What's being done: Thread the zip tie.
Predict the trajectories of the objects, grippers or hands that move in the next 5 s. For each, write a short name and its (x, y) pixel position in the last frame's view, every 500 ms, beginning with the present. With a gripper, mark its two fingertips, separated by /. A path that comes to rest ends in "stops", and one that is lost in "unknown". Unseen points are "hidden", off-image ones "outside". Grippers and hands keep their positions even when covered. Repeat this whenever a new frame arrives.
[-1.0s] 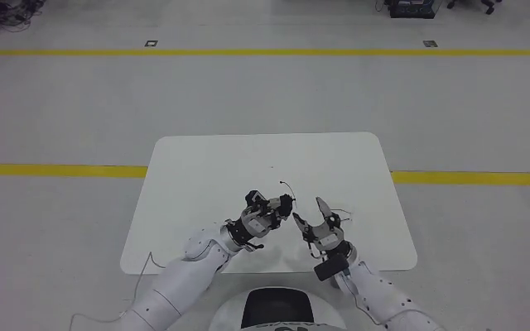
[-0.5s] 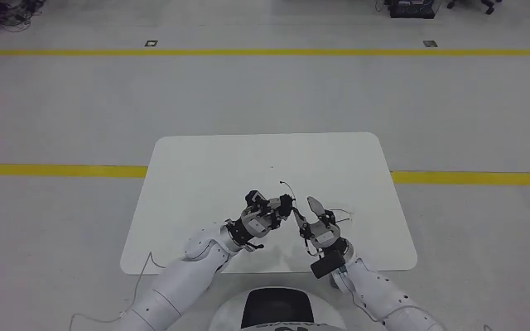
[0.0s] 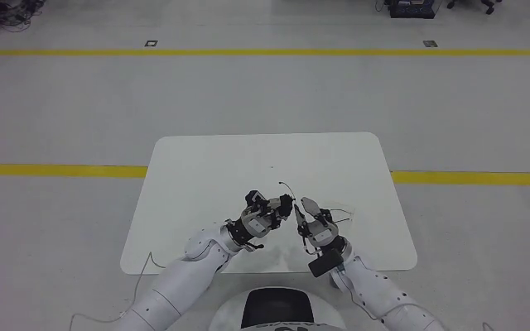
black zip tie: (291, 192) (290, 193) (293, 196) (295, 198) (296, 199) (299, 201) (302, 202) (302, 202) (299, 203) (296, 205) (293, 203)
robot's right gripper: (293, 205)/(302, 199) (297, 203)/(298, 203) (300, 205)/(300, 205) (302, 206)/(303, 206) (305, 207)/(305, 207) (312, 208)/(312, 208) (316, 207)/(316, 207) (318, 206)/(319, 205) (318, 206)/(319, 206) (327, 202)/(328, 202) (316, 212)/(346, 197)

